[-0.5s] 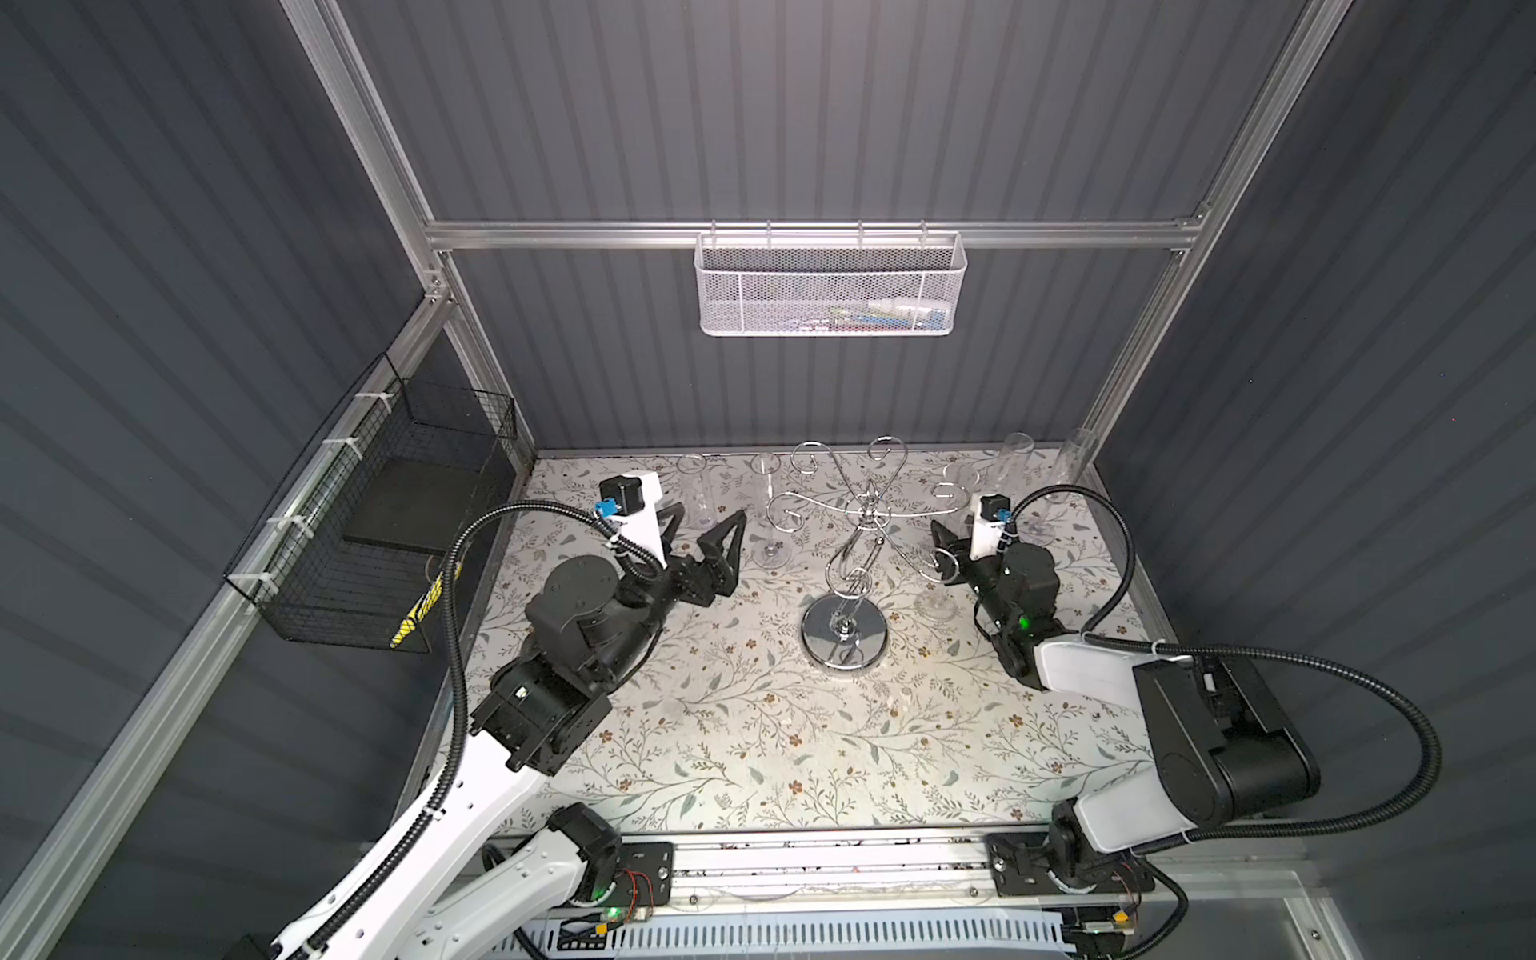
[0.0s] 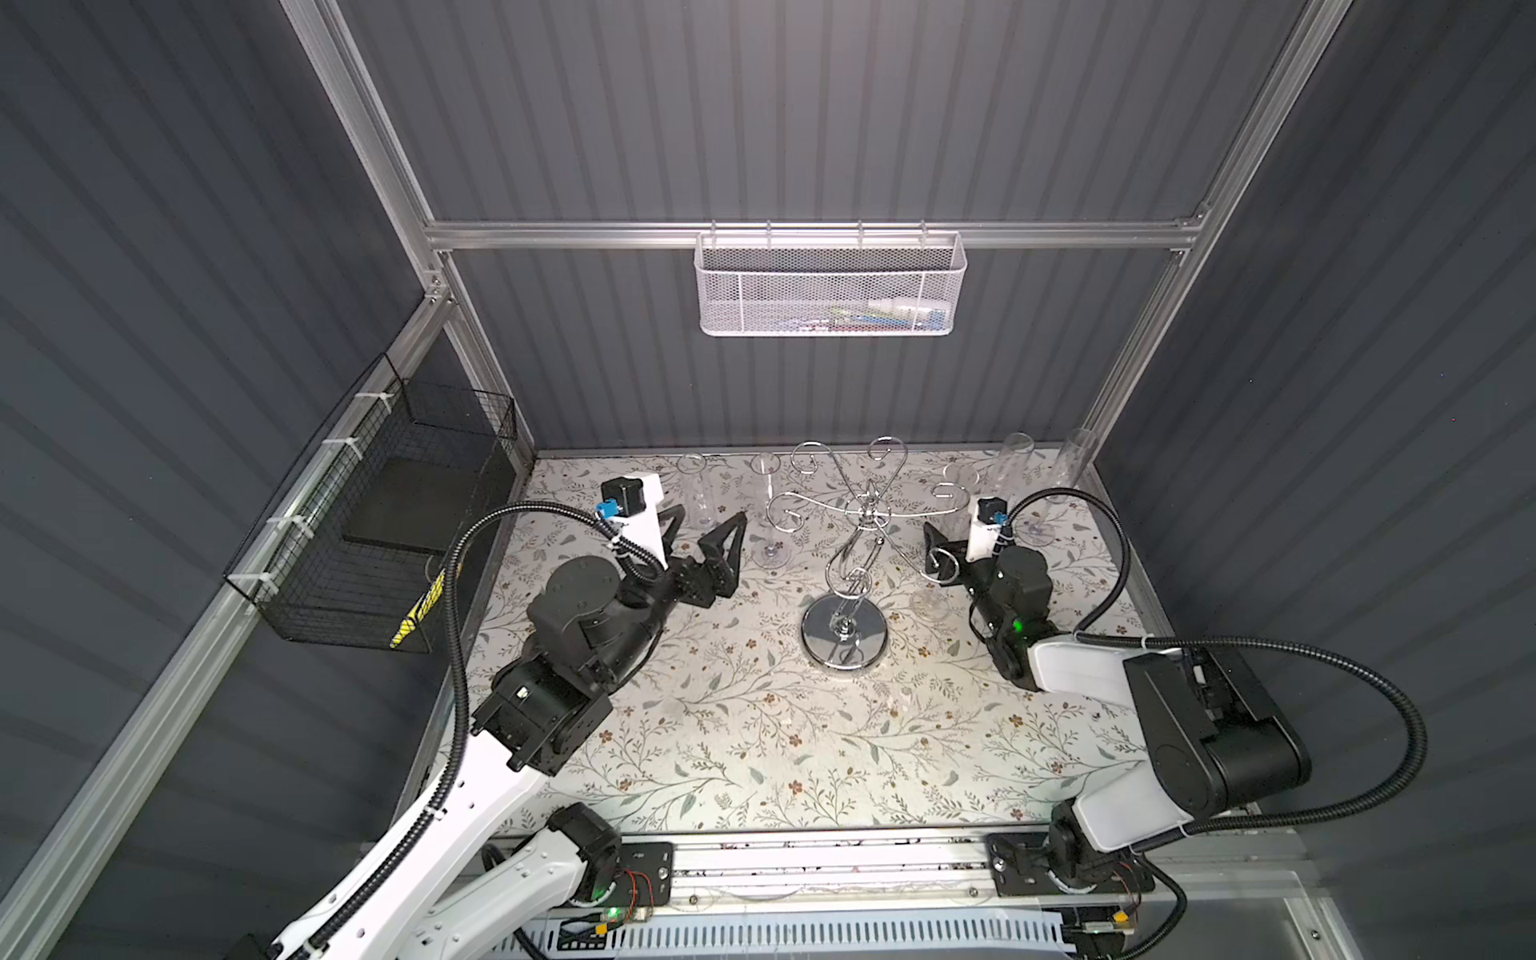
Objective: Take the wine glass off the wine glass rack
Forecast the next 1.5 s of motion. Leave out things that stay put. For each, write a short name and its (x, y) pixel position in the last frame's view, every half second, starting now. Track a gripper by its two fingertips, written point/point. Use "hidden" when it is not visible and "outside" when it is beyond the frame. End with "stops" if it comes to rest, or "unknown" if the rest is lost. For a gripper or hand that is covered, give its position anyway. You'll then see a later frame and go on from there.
robot's left gripper: (685, 509)/(743, 517) (684, 510)/(742, 518) (658, 509)/(725, 517) (589, 623)/(656, 621)
robot's right gripper: (925, 525)/(970, 520) (924, 531)/(980, 523) (954, 513)/(1017, 500) (1017, 558)/(1083, 563)

